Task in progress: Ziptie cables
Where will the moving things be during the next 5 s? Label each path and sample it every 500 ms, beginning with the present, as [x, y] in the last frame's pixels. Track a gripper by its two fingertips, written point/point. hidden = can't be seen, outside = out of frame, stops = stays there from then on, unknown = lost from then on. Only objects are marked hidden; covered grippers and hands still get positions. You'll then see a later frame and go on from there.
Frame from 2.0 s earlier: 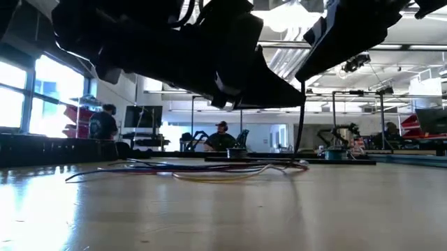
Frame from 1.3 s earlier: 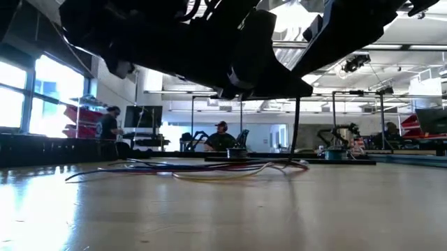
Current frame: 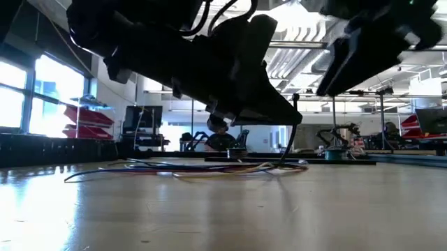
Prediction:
black zip tie: [288, 144] [286, 152] [278, 162] [275, 165] [268, 169] [261, 173] [260, 167] [259, 158] [259, 150] [259, 143] [259, 143]
left gripper: [302, 121]/[300, 119] [298, 131]/[296, 129] [295, 146]/[293, 144] [294, 150]/[292, 148] [284, 164]/[285, 161] [273, 178]/[278, 174] [277, 167]/[282, 162] [285, 149]/[289, 145] [284, 132]/[286, 128] [280, 119]/[282, 114] [280, 120]/[282, 114]
right gripper: [331, 96]/[318, 95] [281, 139]/[274, 137] [237, 163]/[230, 158] [232, 165]/[226, 162] [230, 163]/[225, 160] [227, 161]/[223, 158] [236, 148]/[231, 145] [248, 133]/[242, 129] [279, 123]/[266, 121] [305, 116]/[286, 115] [289, 113]/[281, 109]

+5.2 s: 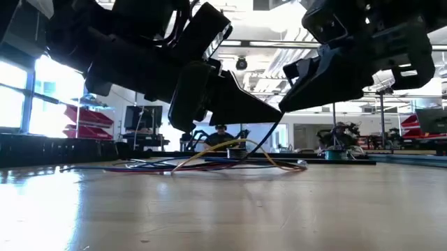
black zip tie: [258, 144] [261, 142] [298, 158] [308, 159] [311, 156] [314, 153] [316, 149] [307, 149] [292, 150] [294, 153] [295, 153]
bundle of coloured wires: [199, 163] [200, 162] [204, 168] [206, 169] [206, 169] [208, 168] [215, 166] [224, 166] [219, 168] stops
left gripper: [280, 120]/[282, 114] [273, 116]/[275, 112] [217, 136]/[220, 133] [231, 146]/[228, 144] [262, 155]/[251, 153] [277, 164]/[268, 162] [264, 171]/[269, 169] [247, 171]/[251, 168] [269, 143]/[277, 134] [300, 133]/[306, 127] [306, 128]/[311, 123]
right gripper: [283, 112]/[279, 107] [279, 110]/[276, 105] [316, 139]/[311, 134] [323, 140]/[318, 135] [322, 134]/[317, 129] [323, 126]/[319, 122] [325, 115]/[320, 110] [320, 104]/[314, 99] [301, 100]/[296, 96] [304, 107]/[299, 102] [306, 110]/[301, 105]

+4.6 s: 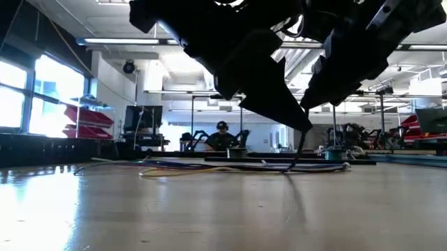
black zip tie: [295, 153] [294, 153] [291, 155] [289, 161] [287, 163] [286, 164] [285, 165] [279, 152] [282, 145] [286, 143] [289, 146]
bundle of coloured wires: [218, 168] [216, 168] [215, 168] [215, 168] [215, 168] [215, 168] [215, 168] [212, 166] [208, 165] stops
left gripper: [306, 132]/[312, 127] [306, 127]/[311, 122] [298, 140]/[303, 135] [295, 152]/[300, 147] [293, 155]/[298, 151] [291, 157]/[296, 152] [289, 159]/[294, 154] [290, 137]/[294, 132] [290, 129]/[293, 125] [292, 125]/[295, 121] [297, 121]/[300, 116]
right gripper: [306, 109]/[301, 105] [306, 110]/[301, 105] [318, 95]/[313, 89] [285, 128]/[279, 123] [270, 155]/[259, 149] [265, 164]/[257, 161] [264, 165]/[259, 162] [262, 160]/[258, 156] [266, 145]/[263, 141] [271, 133]/[268, 129] [274, 130]/[272, 125]

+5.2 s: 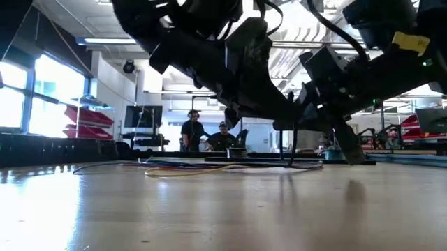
black zip tie: [290, 147] [291, 139] [291, 139] [287, 139] [284, 139] [282, 140] [282, 141] [281, 137] [284, 128] [286, 133] [288, 137]
left gripper: [298, 121]/[301, 116] [299, 107]/[301, 103] [299, 109]/[301, 105] [293, 115]/[295, 111] [286, 121]/[288, 117] [282, 122]/[283, 118] [284, 120]/[285, 116] [286, 120]/[287, 116] [297, 113]/[297, 109] [300, 122]/[300, 119] [303, 132]/[303, 128]
right gripper: [276, 130]/[273, 125] [274, 128]/[271, 123] [274, 128]/[271, 123] [273, 122]/[271, 117] [274, 117]/[273, 112] [276, 118]/[275, 108] [282, 121]/[279, 104] [307, 110]/[299, 95] [317, 99]/[317, 82] [317, 109]/[316, 94] [318, 118]/[314, 106]

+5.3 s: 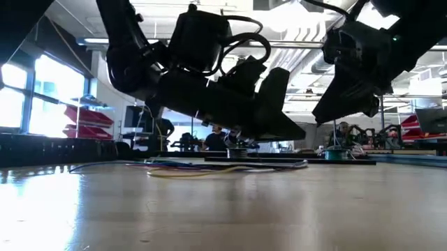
black zip tie: [289, 140] [290, 140] [291, 141] [291, 141] [291, 140] [291, 137] [295, 138] [298, 139] stops
left gripper: [305, 137]/[305, 134] [305, 138]/[305, 135] [305, 139]/[305, 135] [305, 139]/[305, 135] [311, 137]/[311, 134] [315, 134]/[315, 130] [313, 115]/[315, 110] [314, 117]/[315, 106] [325, 125]/[326, 113] [324, 130]/[327, 120] [325, 132]/[328, 120]
right gripper: [318, 124]/[313, 113] [331, 136]/[328, 131] [329, 144]/[325, 140] [326, 138]/[322, 135] [321, 133]/[317, 128] [317, 128]/[313, 122] [323, 130]/[319, 124] [327, 131]/[323, 126] [328, 130]/[323, 125] [329, 131]/[325, 126] [332, 130]/[328, 126]

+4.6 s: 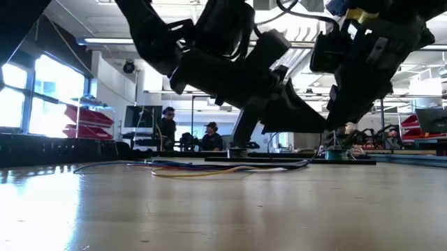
black zip tie: [298, 142] [300, 142] [299, 141] [299, 141] [297, 140] [296, 140] [295, 139] [294, 139] [293, 139] [284, 138] [288, 136]
left gripper: [323, 132]/[327, 122] [325, 132]/[328, 120] [326, 129]/[329, 123] [324, 130]/[328, 124] [322, 129]/[325, 124] [320, 129]/[323, 124] [318, 128]/[321, 123] [318, 128]/[321, 123] [317, 128]/[320, 123] [304, 128]/[307, 122] [309, 122]/[312, 116]
right gripper: [330, 131]/[325, 126] [332, 130]/[328, 125] [334, 131]/[329, 126] [336, 131]/[331, 126] [342, 124]/[334, 119] [348, 116]/[336, 112] [343, 118]/[329, 110] [332, 128]/[325, 120] [329, 128]/[324, 123] [379, 144]/[374, 139] [340, 128]/[332, 119]

